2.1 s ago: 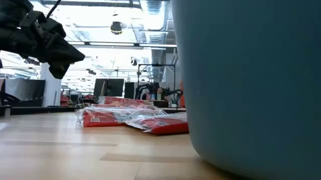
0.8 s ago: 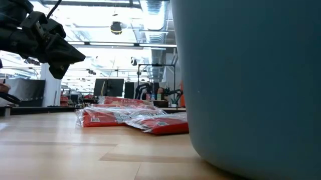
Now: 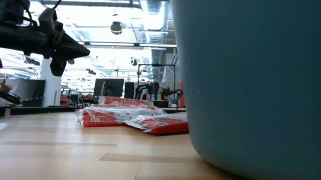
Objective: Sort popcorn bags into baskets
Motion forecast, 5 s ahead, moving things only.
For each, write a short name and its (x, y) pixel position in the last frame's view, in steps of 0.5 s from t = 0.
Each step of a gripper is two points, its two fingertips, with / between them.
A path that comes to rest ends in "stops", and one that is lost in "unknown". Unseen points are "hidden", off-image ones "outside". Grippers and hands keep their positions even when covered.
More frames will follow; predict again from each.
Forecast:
red popcorn bag: (126, 103) (126, 103) (126, 103) (126, 103) (126, 104) (125, 105) (128, 98) (136, 80) (139, 90) (141, 101) (146, 106)
robot's left gripper: (90, 52)/(90, 52) (91, 43)/(91, 39) (93, 59)/(98, 51) (123, 74)/(126, 75) (125, 106)/(127, 105) (124, 108)/(124, 108) (127, 90)/(127, 90) (135, 68)/(135, 68) (151, 28)/(151, 27) (134, 57)/(134, 56) (141, 90)/(131, 96)
robot's right gripper: (249, 29)/(247, 38) (247, 43)/(249, 50) (247, 48)/(250, 55) (247, 50)/(250, 56) (247, 55)/(250, 61) (247, 59)/(251, 64) (247, 60)/(250, 64) (248, 60)/(250, 65) (248, 61)/(250, 65) (248, 61)/(250, 66) (247, 64)/(250, 69)

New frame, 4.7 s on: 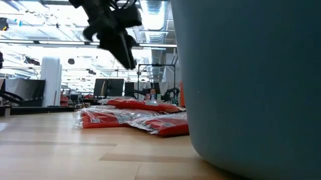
red popcorn bag: (141, 105) (148, 106) (155, 107) (152, 107) (147, 107) (151, 108) (152, 108) stops
robot's left gripper: (137, 72)/(130, 73) (141, 90)/(131, 97) (134, 112)/(127, 118) (132, 110)/(132, 110) (142, 86)/(142, 86) (147, 61)/(147, 61) (124, 85)/(128, 83) (134, 96)/(148, 87) (124, 100)/(139, 92) (125, 101)/(141, 94) (134, 113)/(151, 103)
robot's right gripper: (247, 63)/(250, 68) (247, 64)/(250, 69) (247, 64)/(250, 69) (247, 64)/(250, 69) (247, 64)/(250, 69) (247, 64)/(249, 69) (238, 73)/(243, 78) (222, 93)/(227, 98) (205, 114)/(210, 118) (187, 119)/(192, 122) (185, 119)/(191, 122)

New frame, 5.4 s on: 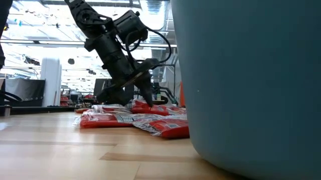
red popcorn bag: (156, 108) (159, 93) (162, 45) (161, 6) hidden hidden hidden hidden hidden hidden hidden
robot's left gripper: (141, 112)/(151, 106) (150, 94)/(150, 93) (154, 38)/(154, 38) outside outside outside outside outside outside outside outside
robot's right gripper: (184, 118)/(189, 122) (187, 97)/(191, 101) (207, 73)/(210, 76) (241, 77)/(244, 79) (250, 77)/(253, 80) (256, 76)/(259, 79) (258, 77)/(261, 80) stops

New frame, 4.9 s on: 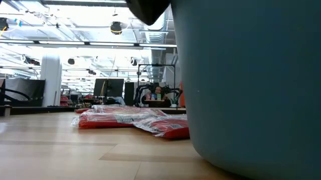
red popcorn bag: (174, 125) (174, 125) (174, 125) (174, 125) (174, 125) (174, 125) (174, 126) (180, 127) (179, 125) (171, 119) (171, 120)
red popcorn bag: (117, 120) (117, 120) (117, 120) (117, 120) (117, 120) (117, 120) (115, 120) (121, 121) (117, 122) (96, 120) (94, 120)
blue-gray plastic basket: (256, 86) (263, 86) stops
robot's left gripper: outside outside outside (177, 13)/outside (168, 70)/(181, 61) (169, 107)/(182, 100) (170, 124)/(182, 119) (166, 138)/(172, 135) (167, 125)/(167, 125) (162, 89)/(162, 89) (149, 93)/(153, 89)
robot's right gripper: (259, 77)/(261, 80) (259, 77)/(261, 80) (259, 77)/(261, 80) (259, 77)/(261, 80) (262, 84)/(265, 86) (263, 88)/(266, 90) (260, 85)/(263, 88) (259, 85)/(262, 87) (259, 85)/(262, 87) (257, 83)/(260, 86) (232, 75)/(232, 78)

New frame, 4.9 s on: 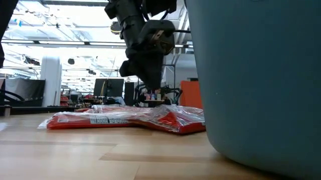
red popcorn bag: (171, 120) (171, 120) (171, 120) (170, 120) (165, 120) (165, 118) (161, 113) hidden hidden hidden hidden
red popcorn bag: (94, 120) (94, 120) (94, 120) (93, 120) (89, 118) (99, 118) (103, 120) stops
robot's left gripper: (155, 90)/(157, 88) (150, 94)/(158, 86) (157, 105)/(165, 94) (157, 109)/(167, 98) (151, 126)/(163, 115) (158, 129)/(171, 116) (165, 115)/(166, 113) (166, 56)/(166, 54) outside outside (300, 31)/(305, 22)
robot's right gripper: (235, 66)/(235, 70) (209, 84)/(209, 84) (224, 124)/(224, 124) (220, 134)/(220, 134) (214, 135)/(214, 135) (203, 132)/(203, 132) (205, 117)/(205, 117) (221, 62)/(221, 63) (247, 46)/(247, 46) (247, 46)/(247, 46) (248, 49)/(248, 49)

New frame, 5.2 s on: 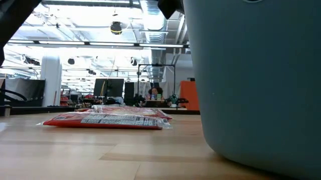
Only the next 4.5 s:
red popcorn bag: (104, 120) (104, 120) (104, 120) (104, 120) (104, 120) (104, 120) (104, 120) (107, 120) (110, 119) (112, 118)
robot's left gripper: (300, 33)/(307, 23) (308, 33)/outside (233, 44)/outside (109, 48)/(104, 37) (96, 105)/(94, 101) (112, 97)/(107, 88) (115, 105)/(107, 93) (112, 121)/(104, 111) (115, 120)/(111, 112) (111, 111)/(109, 104)
robot's right gripper: (248, 49)/(248, 49) (248, 48)/(248, 49) (248, 48)/(248, 49) (247, 48)/(247, 48) (232, 46)/(233, 46) (160, 65)/(161, 67) (140, 108)/(140, 108) (143, 126)/(143, 126) (142, 126)/(142, 125) (141, 135)/(141, 135)

